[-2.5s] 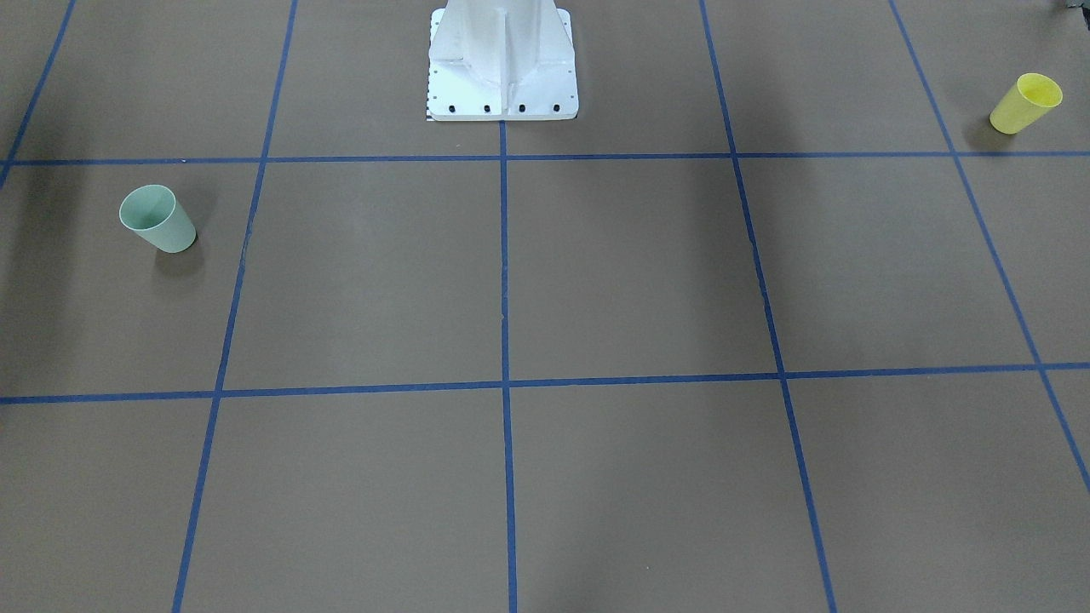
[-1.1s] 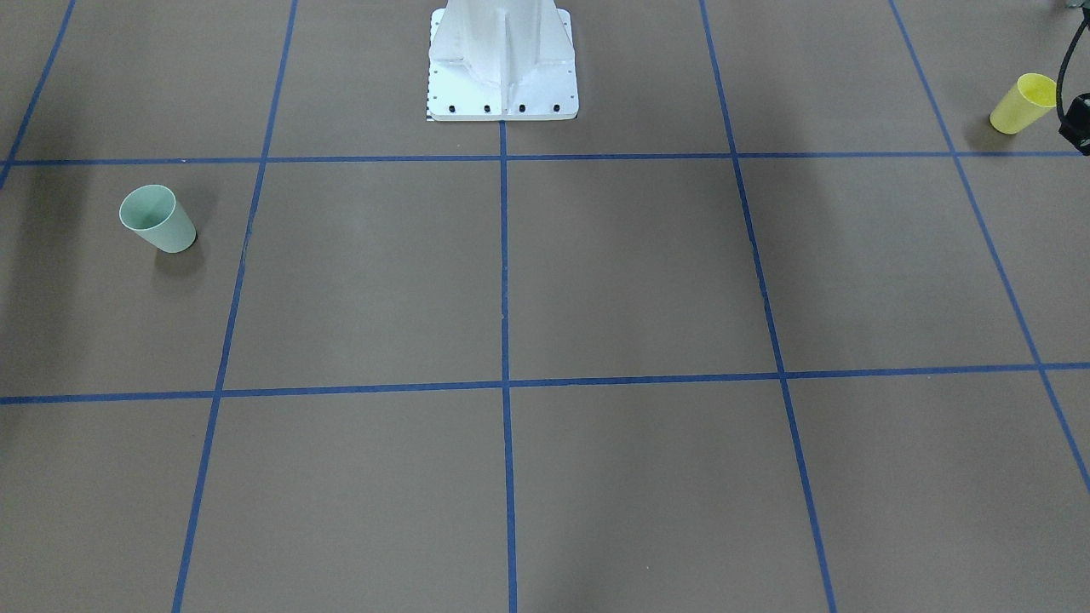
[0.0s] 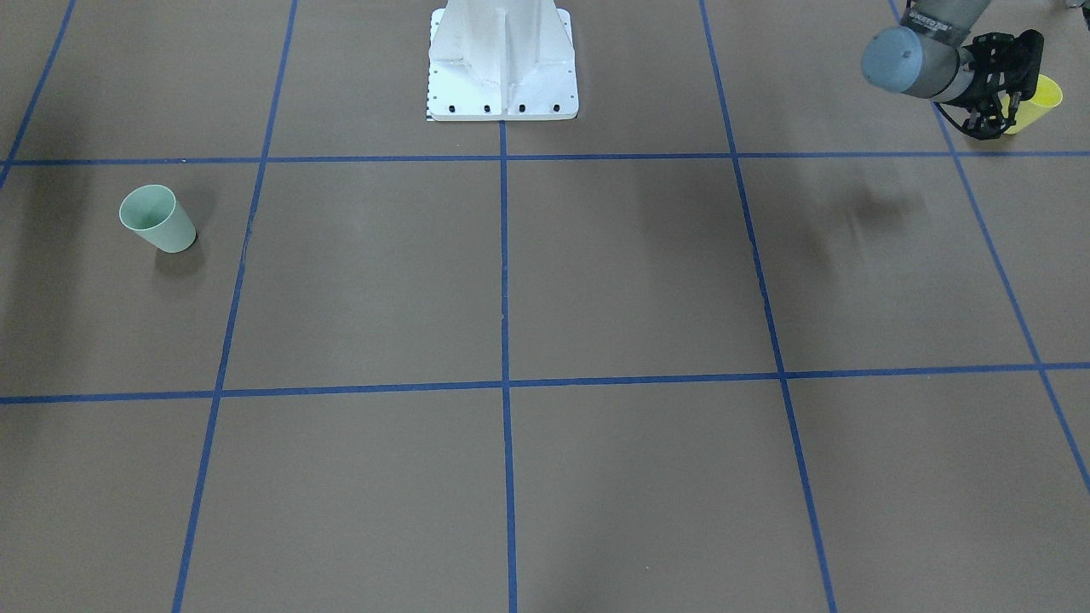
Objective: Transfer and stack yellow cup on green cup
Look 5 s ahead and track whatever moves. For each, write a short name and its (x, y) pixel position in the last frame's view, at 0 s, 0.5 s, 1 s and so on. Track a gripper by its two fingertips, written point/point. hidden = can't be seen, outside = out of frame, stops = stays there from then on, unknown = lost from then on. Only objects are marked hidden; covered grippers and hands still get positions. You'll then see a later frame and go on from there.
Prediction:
yellow cup: (1025, 104) (1025, 104) (1025, 104) (1025, 104) (1025, 104) (1036, 98) (1047, 92) hidden hidden hidden hidden
robot's left gripper: (1015, 63)/(1010, 118) (981, 71)/(994, 118) (984, 78)/(1002, 122) (999, 75)/(1020, 117) (1009, 78)/(1031, 119) (1021, 78)/(1044, 119) (1044, 75)/(1062, 105) (1078, 76)/outside outside outside outside

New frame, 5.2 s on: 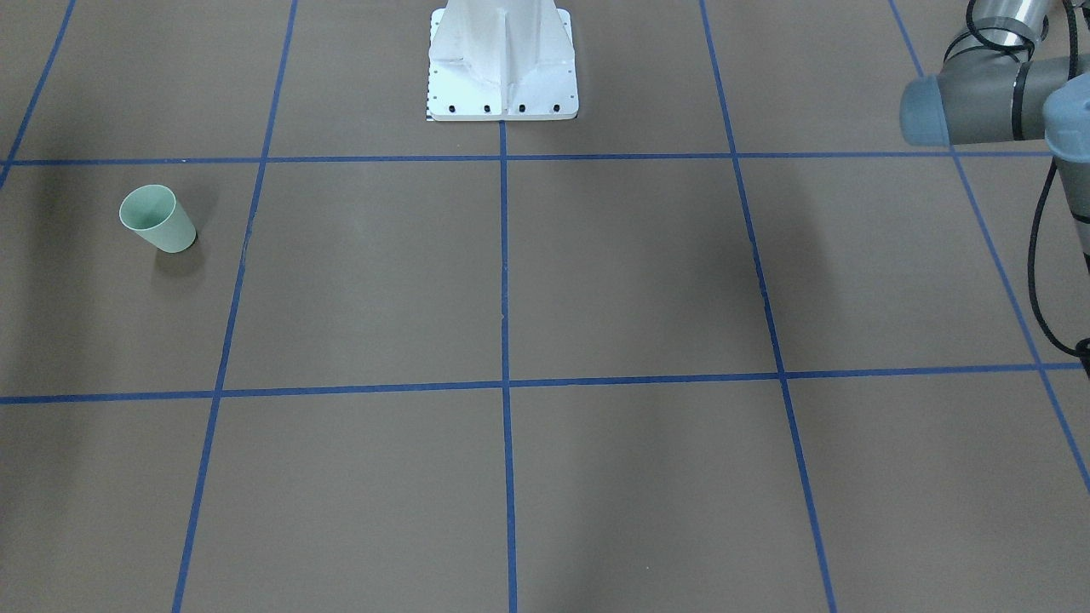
yellow cup: hidden hidden hidden (678, 269) (588, 219) (527, 185) (520, 183) (515, 182) stops
robot's left gripper: outside (972, 389)/(911, 389) (794, 350)/(743, 334) (645, 285)/(605, 256) (537, 234)/(508, 195) (512, 218)/(488, 176) (505, 217)/(481, 174) stops
robot's right gripper: outside (33, 301)/outside (188, 324)/(119, 339) (361, 302)/(297, 316) (471, 250)/(410, 266) (503, 225)/(444, 241) (510, 205)/(453, 222) (505, 195)/(455, 209) (502, 199)/(460, 211) (504, 198)/(463, 209) (502, 197)/(470, 205)

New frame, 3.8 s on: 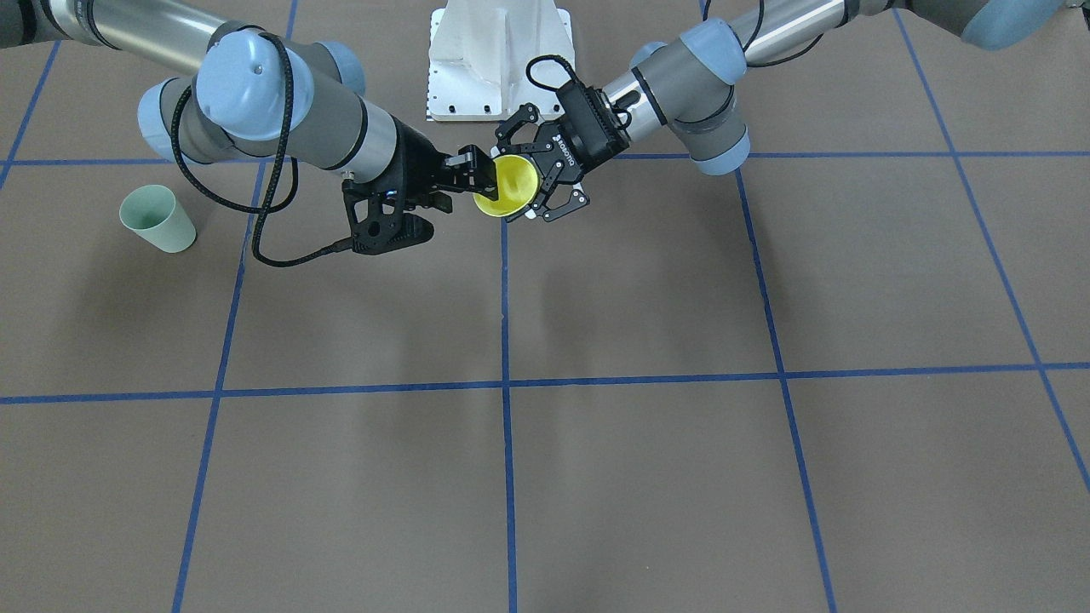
yellow cup: (514, 180) (513, 180) (512, 180) (511, 180) (510, 180) (509, 179) (466, 200) (316, 272) (165, 344) (126, 313) (118, 253)
robot's left gripper: (503, 218)/(479, 175) (502, 217)/(478, 175) (502, 217)/(477, 175) (501, 217)/(476, 174) (501, 217)/(476, 174) (500, 215)/(474, 171) (506, 213)/(471, 153) (523, 229)/(484, 171) (601, 292)/(550, 244) (735, 360)/(671, 322) (870, 387)/(796, 351)
robot's right gripper: (502, 198)/(459, 210) (503, 198)/(461, 210) (502, 197)/(468, 206) (500, 197)/(474, 204) (496, 197)/(483, 201) (492, 197)/(488, 199) (479, 208)/(476, 209) (358, 301)/(356, 301) (150, 382)/(146, 382) (42, 302)/(38, 302) (67, 242)/(63, 243)

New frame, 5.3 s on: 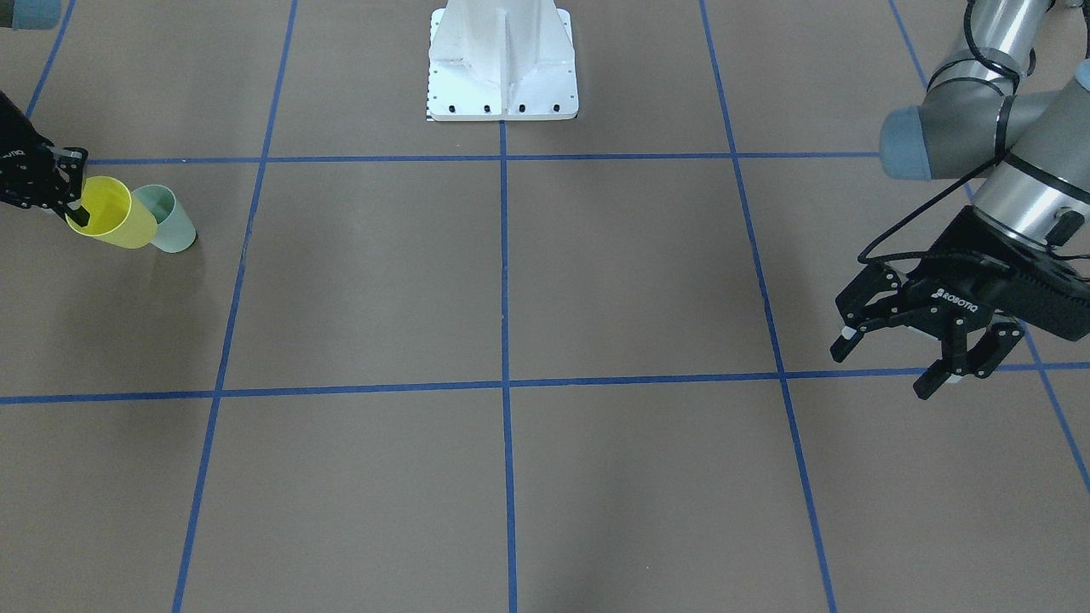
yellow cup: (112, 213) (120, 200) (125, 193) (129, 196) (132, 198) (140, 204) (148, 209) stops
robot's left gripper: (913, 393)/(836, 359) (933, 402)/(854, 369) (939, 406)/(860, 373) (939, 405)/(861, 373) (941, 403)/(864, 372) (956, 402)/(881, 372) outside/(1030, 345) outside outside outside outside
robot's right gripper: (91, 226)/(88, 227) (100, 210)/(97, 211) (104, 205)/(101, 206) (109, 208)/(106, 208) (115, 210)/(109, 211) (136, 201)/(83, 212) (92, 225)/(22, 237) outside outside outside outside

